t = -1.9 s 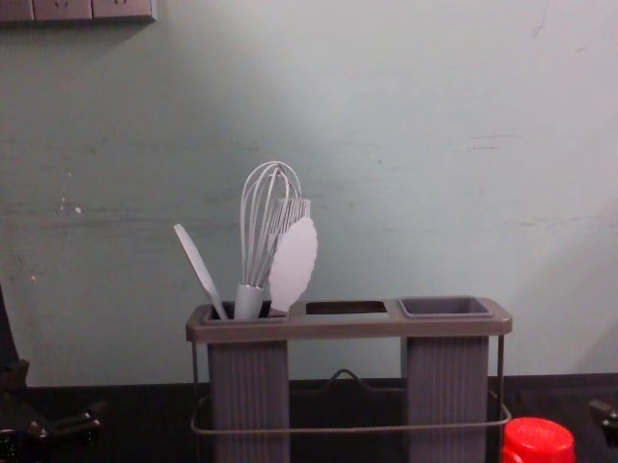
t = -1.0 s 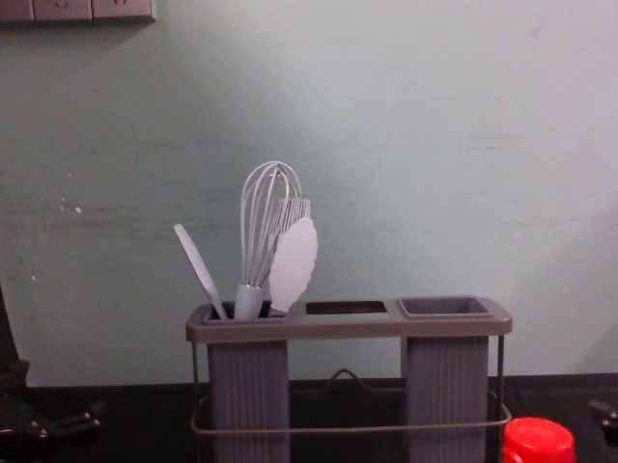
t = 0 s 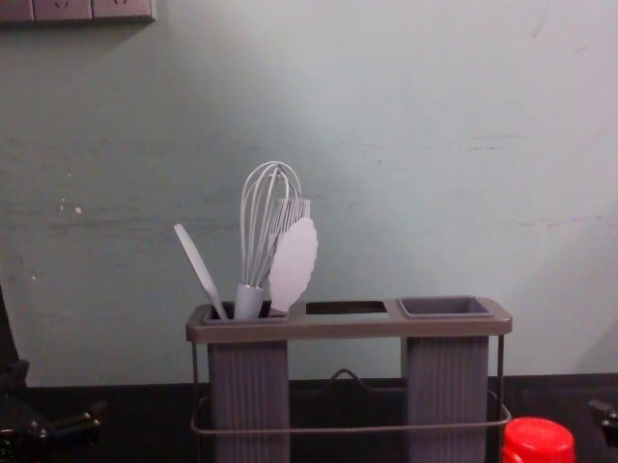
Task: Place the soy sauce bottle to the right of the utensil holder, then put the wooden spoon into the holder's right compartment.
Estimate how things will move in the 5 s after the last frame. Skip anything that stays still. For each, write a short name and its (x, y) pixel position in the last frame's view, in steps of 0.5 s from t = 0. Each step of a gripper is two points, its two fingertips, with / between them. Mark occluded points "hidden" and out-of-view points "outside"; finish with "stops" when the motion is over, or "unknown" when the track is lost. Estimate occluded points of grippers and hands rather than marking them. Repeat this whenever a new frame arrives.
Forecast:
soy sauce bottle with red cap: (538, 444) (538, 444) (538, 444) (538, 444) (538, 444) (538, 444) (538, 444) (538, 444) (538, 444) (543, 442) (567, 433)
robot's right gripper: (599, 413)/outside (610, 410)/outside outside outside outside outside outside outside/(561, 430) outside/(536, 424) outside/(523, 429) (494, 452)/(521, 426)

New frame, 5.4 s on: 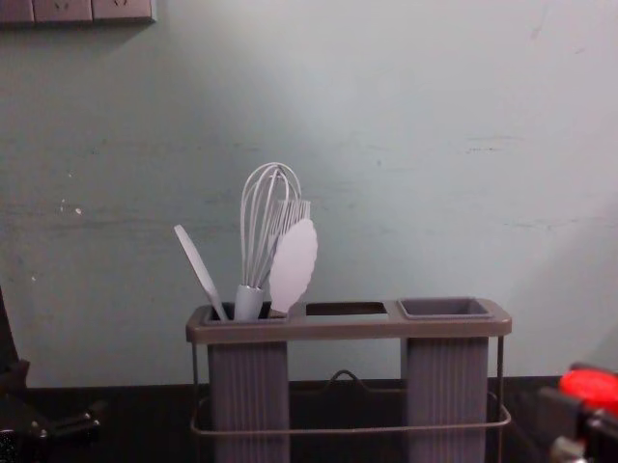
soy sauce bottle with red cap: (587, 426) (599, 439) (610, 451) (610, 438) (599, 412) (585, 400) (573, 397) (564, 397) (558, 398) stops
robot's right gripper: (548, 409)/(573, 385) (616, 371)/outside outside outside (595, 323)/outside (564, 316)/(588, 308) (551, 315)/(575, 308) (544, 313)/(568, 305) (537, 316)/(561, 309) (531, 307)/(575, 295) (546, 292)/(610, 272)

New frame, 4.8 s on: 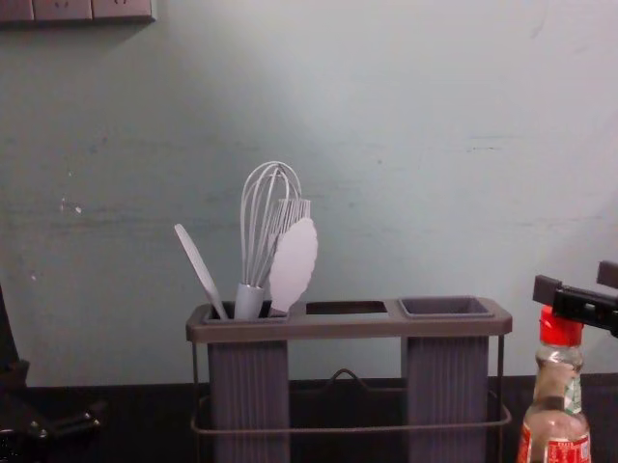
robot's right gripper: (539, 290)/(599, 273) (542, 312)/(610, 286) (468, 397)/(544, 357) outside/(485, 421) outside/(477, 425) outside/(477, 424) outside/(466, 441) outside outside outside outside

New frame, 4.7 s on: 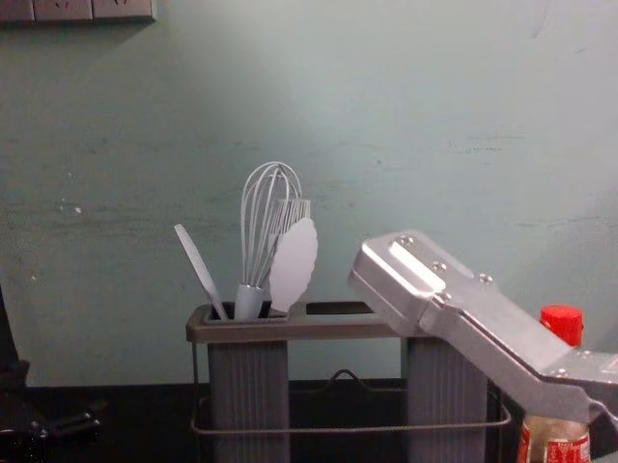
wooden spoon: hidden hidden hidden hidden hidden hidden hidden hidden (450, 402) (512, 313) (517, 309)
robot's right gripper: outside outside outside outside outside outside outside outside (390, 434)/(462, 374) (424, 276)/(508, 220) (429, 271)/(514, 215)

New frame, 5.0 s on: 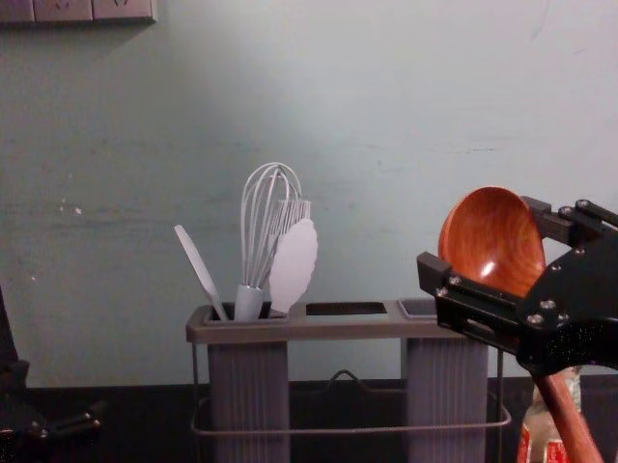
wooden spoon: (517, 309) (517, 309) (510, 272) (486, 205) (472, 166) (453, 173) (433, 179) (413, 186) (418, 224) (429, 249) (434, 262)
robot's right gripper: (429, 271)/(514, 215) (428, 270)/(513, 214) (420, 211)/(501, 157) (400, 142)/(478, 92) (396, 106)/(471, 60) (369, 73)/(441, 34) (355, 82)/(422, 50) (352, 109)/(419, 80) (357, 152)/(422, 124) (374, 173)/(440, 145) (382, 188)/(448, 160)

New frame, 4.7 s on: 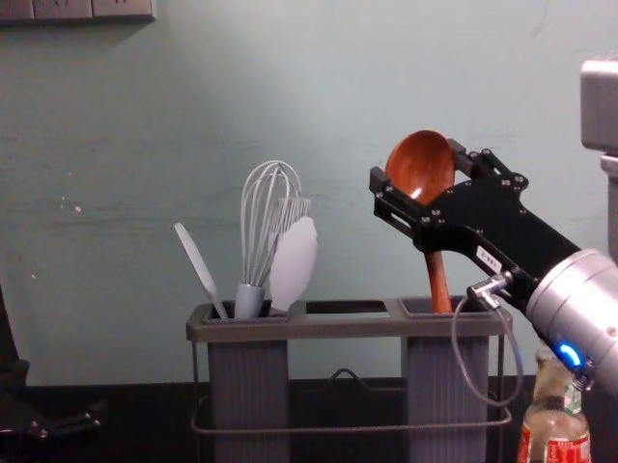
wooden spoon: (435, 257) (434, 266) (434, 276) (434, 286) (420, 316) (419, 311) stops
robot's right gripper: (377, 178)/(443, 150) (383, 195)/(449, 167) (386, 206)/(453, 178) (381, 209)/(448, 181) (380, 191)/(463, 158) (454, 155)/(540, 113) (524, 182)/(606, 137) (590, 211)/outside outside outside (602, 361)/outside

